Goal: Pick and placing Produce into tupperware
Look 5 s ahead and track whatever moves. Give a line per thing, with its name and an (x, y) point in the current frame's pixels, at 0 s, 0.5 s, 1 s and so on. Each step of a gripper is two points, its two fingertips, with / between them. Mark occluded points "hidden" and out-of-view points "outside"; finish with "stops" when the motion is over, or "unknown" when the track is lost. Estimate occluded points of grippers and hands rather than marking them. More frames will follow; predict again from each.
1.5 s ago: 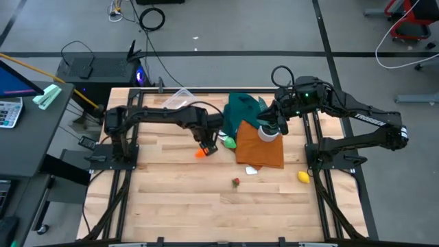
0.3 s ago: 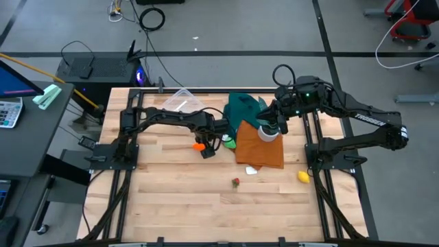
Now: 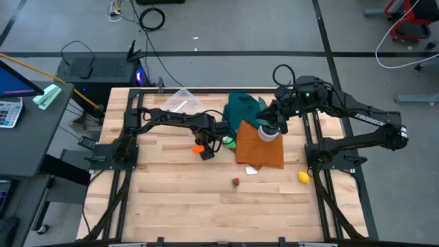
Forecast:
orange toy carrot: (200, 148) (200, 149) (199, 150) (198, 151) (193, 151) (195, 140) (196, 123) (187, 106) (180, 100) (177, 108) (177, 110)
robot's left gripper: (200, 140)/(205, 155) (203, 146)/(206, 158) (205, 149)/(206, 154) (204, 149)/(205, 154) (198, 149)/(199, 154) (198, 145)/(199, 150) (204, 112)/(205, 116) (185, 90)/(188, 92) (184, 102)/(186, 103) (184, 102)/(188, 106) (194, 93)/(199, 99)

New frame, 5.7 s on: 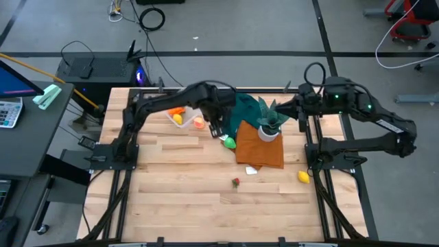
robot's left gripper: (215, 120)/(218, 127) (218, 138)/(221, 144) (222, 153)/(225, 158) (220, 161)/(222, 166) (215, 170)/(216, 172) (217, 158)/(217, 158) (216, 158)/(217, 159) (211, 157)/(211, 157) stops
robot's right gripper: (275, 110)/(275, 110) (279, 114)/(279, 114) (286, 114)/(286, 114) (290, 116)/(290, 116) (304, 129)/(304, 129) (306, 134)/(306, 134) (307, 147)/(307, 146) (303, 163)/(303, 160) (304, 182)/(303, 177) (303, 191)/(302, 176) (300, 186)/(306, 171)

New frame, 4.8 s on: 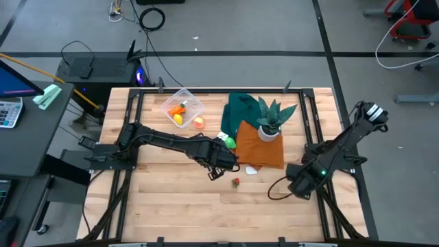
robot's left gripper: (208, 156)/(208, 156) (206, 157)/(207, 158) (204, 158)/(204, 159) (204, 158)/(204, 159) (204, 158)/(205, 159) (204, 158)/(205, 159) (204, 158)/(204, 159) (204, 159)/(204, 159) (202, 158)/(203, 159) (196, 153)/(196, 154) (189, 132)/(189, 133)
robot's right gripper: (300, 187)/(304, 170) (297, 188)/(305, 173) (298, 189)/(307, 176) (298, 188)/(304, 178) (298, 186)/(301, 181) (296, 183)/(297, 180) (292, 190)/(299, 179) (285, 184)/(292, 172) (287, 179)/(290, 174) (284, 180)/(287, 175) (263, 172)/(265, 166)

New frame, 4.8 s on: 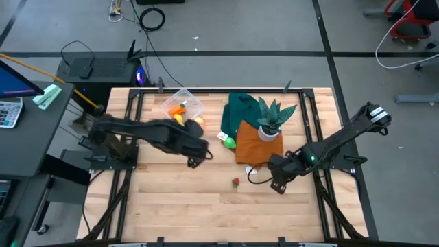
yellow toy lemon: hidden hidden (217, 114) (202, 112) (192, 102) (182, 101) (183, 104) hidden hidden (190, 105) (190, 105)
robot's left gripper: (191, 142)/(192, 143) (187, 127)/(188, 127) (187, 128)/(187, 129) (186, 133)/(187, 134) stops
robot's right gripper: (273, 180)/(276, 174) (249, 153)/(251, 147) (222, 125)/(224, 119) (199, 113)/(201, 108) (189, 104)/(192, 98) (176, 101)/(179, 96) (179, 108)/(181, 103) (183, 110)/(185, 105) (184, 112)/(187, 105) (187, 107)/(189, 100) (211, 111)/(213, 103)

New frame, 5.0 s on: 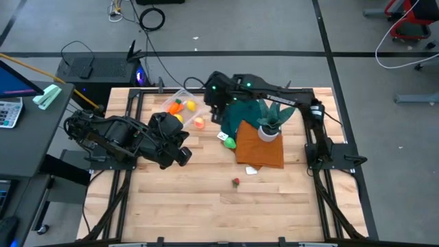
robot's right gripper: (211, 111)/(213, 103) (227, 131)/(228, 122) (238, 161)/(238, 152) (246, 184)/(244, 175) (243, 188)/(239, 175) (238, 186)/(235, 174) (237, 189)/(234, 177) (236, 187)/(234, 179) (236, 185)/(234, 181) (231, 183)/(230, 179) (212, 158)/(212, 154)

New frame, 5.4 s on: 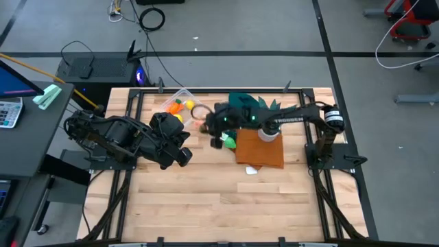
red toy strawberry: (203, 128) (198, 108) (182, 104) hidden hidden hidden hidden (193, 113) stops
robot's right gripper: (202, 131)/(203, 127) (197, 110)/(198, 106) (182, 105)/(184, 101) (187, 108)/(189, 105) (191, 111)/(192, 108) (191, 112)/(193, 108) (188, 106)/(190, 101) (213, 112)/(215, 107) (223, 135)/(227, 124) (228, 144)/(233, 130) (224, 149)/(229, 136)

